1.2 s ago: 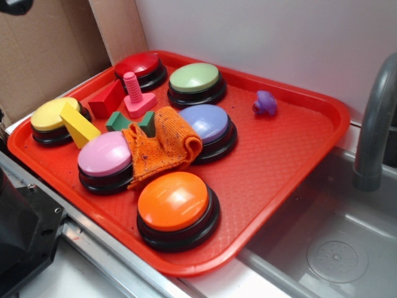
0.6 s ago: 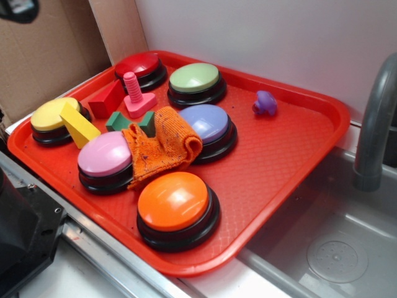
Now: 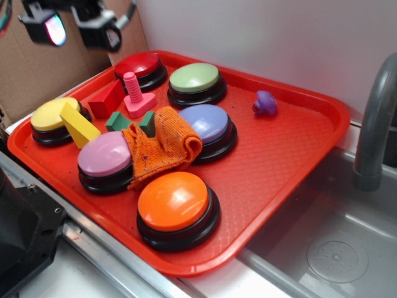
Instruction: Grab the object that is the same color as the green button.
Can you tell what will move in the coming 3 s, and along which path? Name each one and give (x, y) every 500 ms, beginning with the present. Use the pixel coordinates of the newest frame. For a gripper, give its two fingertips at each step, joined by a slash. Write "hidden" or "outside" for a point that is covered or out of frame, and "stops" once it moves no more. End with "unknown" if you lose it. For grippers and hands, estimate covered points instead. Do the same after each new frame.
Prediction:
green arch block: (130, 125) (130, 126) (131, 126) (131, 127) (131, 125) (129, 111) (121, 76)
robot's right gripper: (61, 48)/(105, 53) (76, 94)/(119, 95) (92, 112)/(131, 115) (104, 122)/(137, 126) (113, 124)/(131, 125) (109, 119)/(124, 119) (95, 50)/(114, 49)

